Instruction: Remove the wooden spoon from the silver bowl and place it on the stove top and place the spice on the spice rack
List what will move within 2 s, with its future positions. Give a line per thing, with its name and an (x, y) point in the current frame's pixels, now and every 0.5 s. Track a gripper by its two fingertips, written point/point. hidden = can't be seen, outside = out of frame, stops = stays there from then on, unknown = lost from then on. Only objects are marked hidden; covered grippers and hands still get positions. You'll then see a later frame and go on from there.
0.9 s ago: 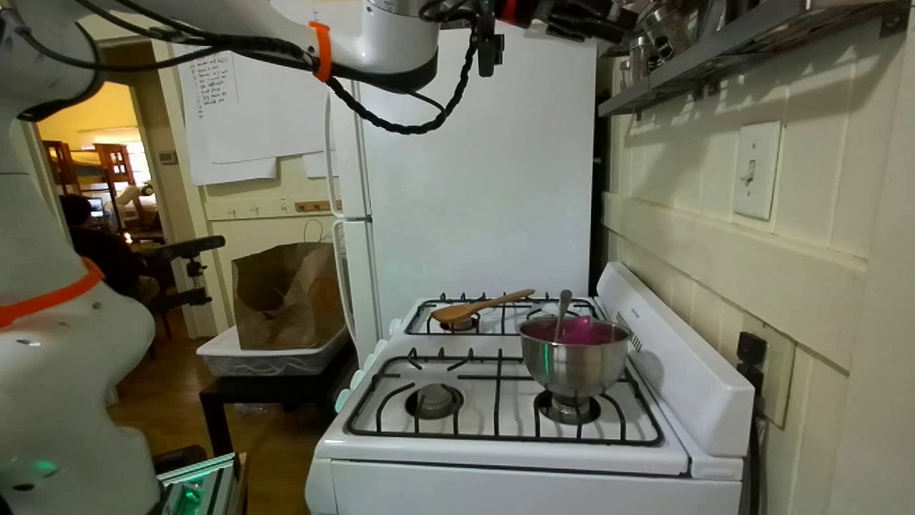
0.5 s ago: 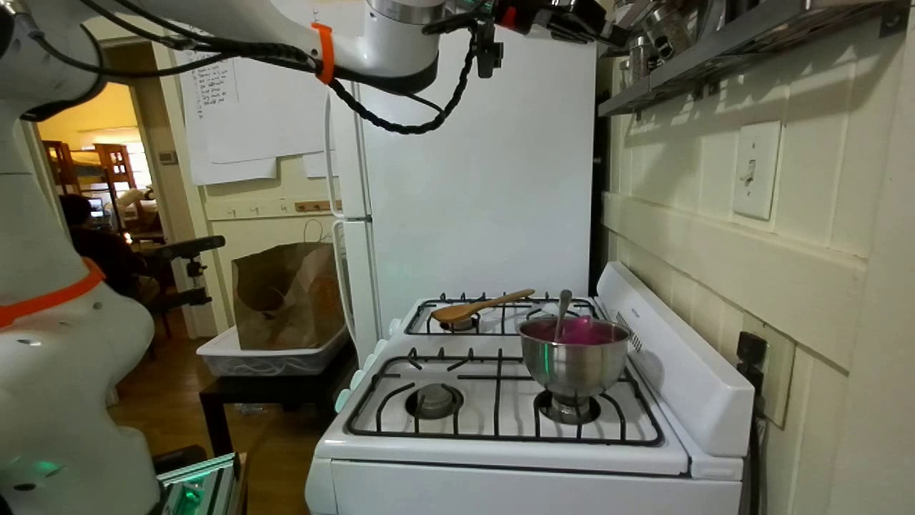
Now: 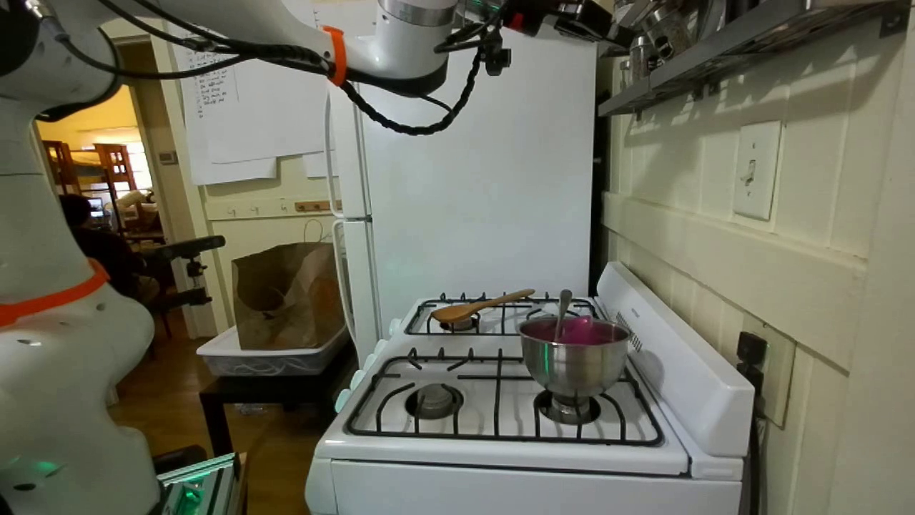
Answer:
clear spice jar: (663, 29) (670, 27) (681, 25) (689, 24) (689, 24)
gripper: (633, 39)/(633, 39) (647, 34)/(647, 34) (659, 32)/(659, 32) (665, 28)/(665, 28) (632, 48)/(630, 48)

